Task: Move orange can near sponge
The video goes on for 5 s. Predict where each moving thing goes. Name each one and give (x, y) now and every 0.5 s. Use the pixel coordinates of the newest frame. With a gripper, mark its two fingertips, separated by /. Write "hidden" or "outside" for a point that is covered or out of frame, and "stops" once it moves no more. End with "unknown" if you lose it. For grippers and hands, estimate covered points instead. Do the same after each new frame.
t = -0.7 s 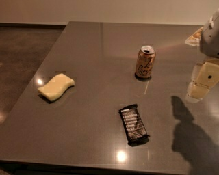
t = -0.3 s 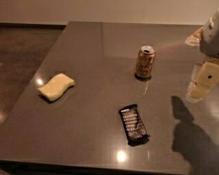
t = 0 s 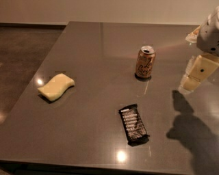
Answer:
orange soda can: (145, 62) (145, 62) (145, 62) (145, 62) (145, 62) (145, 62) (145, 62) (144, 61) (139, 59) (123, 59) (106, 60)
robot gripper: (184, 92)/(187, 39) (169, 80)/(179, 35) (159, 73)/(174, 35) (153, 70)/(170, 36) (148, 69)/(165, 38) (144, 68)/(158, 40) (139, 65)/(148, 45) (138, 61)/(143, 49) (133, 59)/(138, 48) (118, 60)/(122, 47) (102, 61)/(104, 48)

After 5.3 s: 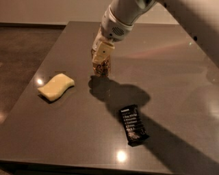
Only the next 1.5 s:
orange soda can: (101, 60) (95, 67) (91, 70) (89, 72)
robot gripper: (96, 62)/(98, 49) (91, 68)/(92, 55) (87, 72)/(87, 58) (85, 73)/(85, 60)

